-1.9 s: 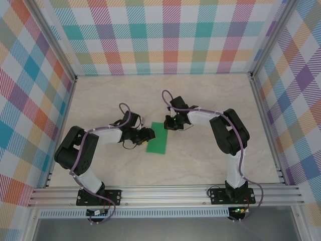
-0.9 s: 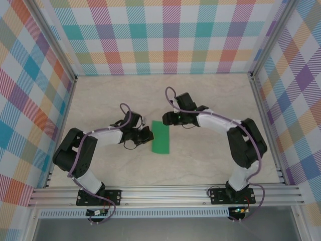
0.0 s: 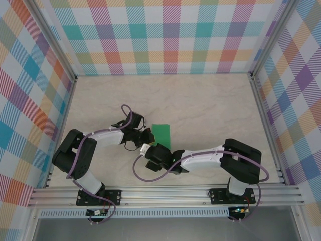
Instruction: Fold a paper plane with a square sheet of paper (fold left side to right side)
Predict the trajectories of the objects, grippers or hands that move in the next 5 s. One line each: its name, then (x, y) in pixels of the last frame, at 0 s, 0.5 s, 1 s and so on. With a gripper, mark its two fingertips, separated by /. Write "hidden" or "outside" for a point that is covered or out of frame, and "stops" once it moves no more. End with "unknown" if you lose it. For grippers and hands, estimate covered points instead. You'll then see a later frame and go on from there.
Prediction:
robot's left gripper: (155, 141)/(155, 141) (154, 141)/(154, 141) (146, 138)/(154, 135) (158, 129)/(161, 128) (165, 132)/(166, 132) stops
robot's right gripper: (150, 161)/(156, 149) (152, 152)/(152, 152) (155, 152)/(155, 152) (156, 151)/(156, 151) (157, 151)/(157, 151) (162, 142)/(162, 142) (166, 144)/(166, 144) (167, 141)/(167, 141) (169, 140)/(169, 140) stops

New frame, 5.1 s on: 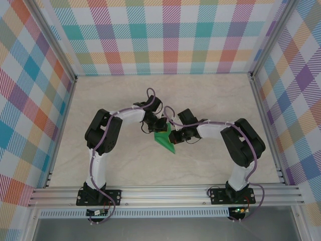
robot's left gripper: (166, 132)/(166, 132) (166, 132)/(166, 132) (166, 132)/(166, 132) (166, 132)/(166, 132) (162, 128)/(166, 128) (160, 127)/(160, 127) (164, 137)/(164, 137) (162, 141)/(162, 141) stops
robot's right gripper: (170, 140)/(170, 140) (169, 140)/(169, 140) (170, 140)/(170, 140) (170, 140)/(170, 140) (169, 141)/(169, 141) (169, 141)/(169, 141) (169, 141)/(169, 141) (169, 141)/(169, 141) (169, 141)/(169, 141) (168, 136)/(171, 136) (167, 150)/(168, 150)

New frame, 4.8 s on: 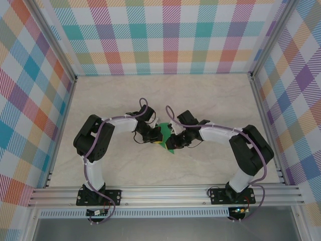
robot's left gripper: (162, 142)/(162, 142) (162, 142)/(162, 142) (162, 142)/(162, 142) (162, 142)/(162, 142) (167, 141)/(167, 141) (168, 147)/(168, 147) (166, 146)/(166, 146) (156, 140)/(156, 140) (149, 134)/(149, 134) (164, 143)/(164, 143) (164, 142)/(164, 142)
robot's right gripper: (166, 148)/(168, 147) (168, 151)/(169, 151) (169, 152)/(170, 152) (171, 152)/(171, 152) (171, 152)/(171, 152) (171, 152)/(171, 152) (171, 152)/(171, 152) (171, 152)/(171, 152) (172, 152)/(172, 152) (172, 152)/(172, 152) (175, 154)/(175, 154)

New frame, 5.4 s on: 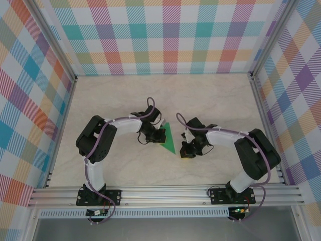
robot's left gripper: (164, 142)/(164, 142) (157, 128)/(162, 128) (146, 141)/(154, 138) (149, 140)/(156, 137) (148, 139)/(156, 136) (150, 140)/(158, 137) (154, 139)/(161, 136) (156, 138)/(160, 136) (158, 137)/(160, 136) stops
robot's right gripper: (181, 157)/(181, 157) (174, 141)/(181, 141) (170, 139)/(178, 139) (171, 139)/(178, 138) (171, 139)/(179, 139) (172, 140)/(180, 139) (172, 140)/(180, 139) (172, 140)/(181, 139) (175, 135)/(188, 132) (161, 151)/(171, 145) (164, 149)/(171, 144)

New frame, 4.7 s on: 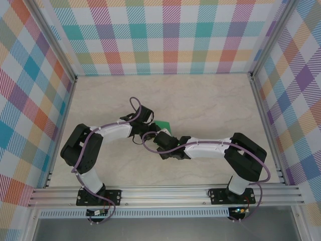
robot's left gripper: (158, 136)/(160, 135) (158, 134)/(161, 133) (158, 134)/(160, 133) (157, 135)/(160, 134) (157, 135)/(160, 134) (156, 130)/(161, 128) (147, 124)/(154, 121) (137, 140)/(145, 137) (137, 141)/(145, 138) (140, 140)/(148, 136) (148, 140)/(156, 137)
robot's right gripper: (162, 151)/(171, 145) (166, 151)/(175, 145) (162, 152)/(170, 143) (162, 151)/(170, 143) (164, 148)/(170, 142) (166, 147)/(169, 144) (168, 146)/(170, 144) stops

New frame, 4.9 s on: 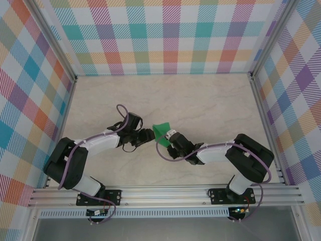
robot's left gripper: (146, 141)/(154, 138) (152, 138)/(160, 135) (157, 137)/(163, 135) (158, 137)/(163, 135) stops
robot's right gripper: (170, 146)/(172, 145) (170, 146)/(171, 146) (170, 145)/(171, 145) (171, 145)/(171, 144) (171, 145)/(171, 145) (170, 145)/(171, 145) (169, 143)/(173, 142) (170, 137)/(173, 137) (169, 144)/(173, 144) stops

